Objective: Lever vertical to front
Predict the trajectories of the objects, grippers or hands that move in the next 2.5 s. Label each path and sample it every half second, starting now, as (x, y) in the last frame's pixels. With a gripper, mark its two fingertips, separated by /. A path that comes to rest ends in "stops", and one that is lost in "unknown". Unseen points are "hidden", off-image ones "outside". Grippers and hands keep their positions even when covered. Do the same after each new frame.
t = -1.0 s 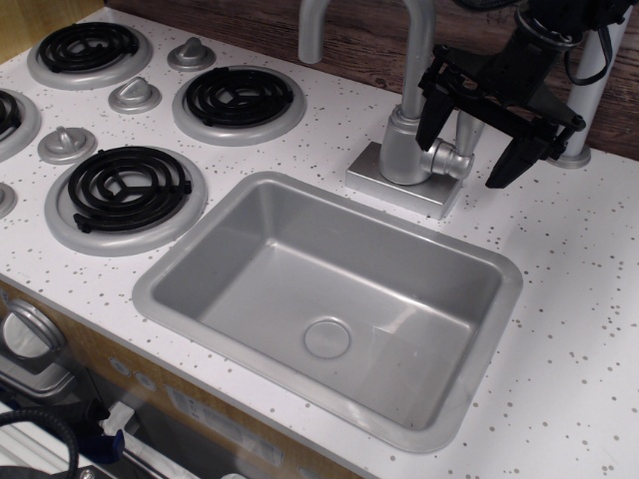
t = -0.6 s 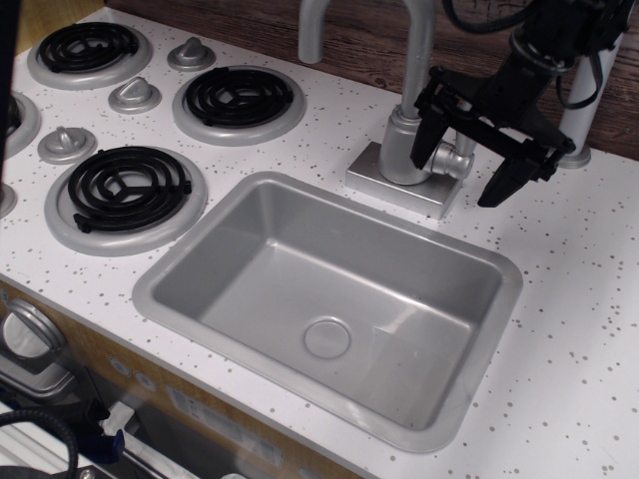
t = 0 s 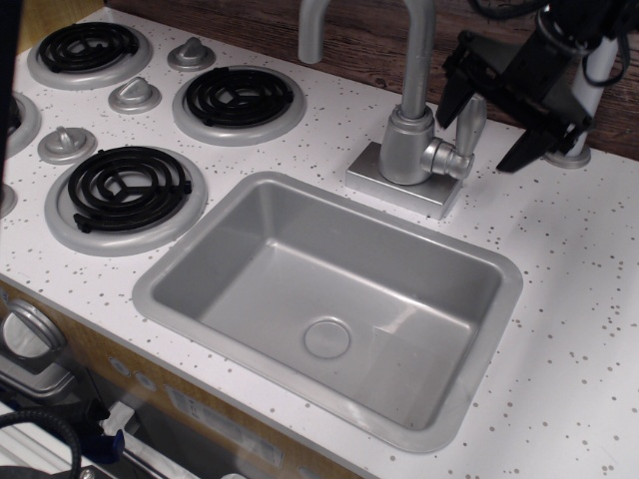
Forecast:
silver faucet lever: (466, 138) (466, 138) (466, 138) (462, 144) (456, 162) (450, 179)
black robot gripper: (441, 126)/(501, 170) (446, 107)/(500, 149) (447, 115)/(486, 145) (441, 131)/(474, 153) (431, 164)/(465, 182) (420, 196)/(455, 212)

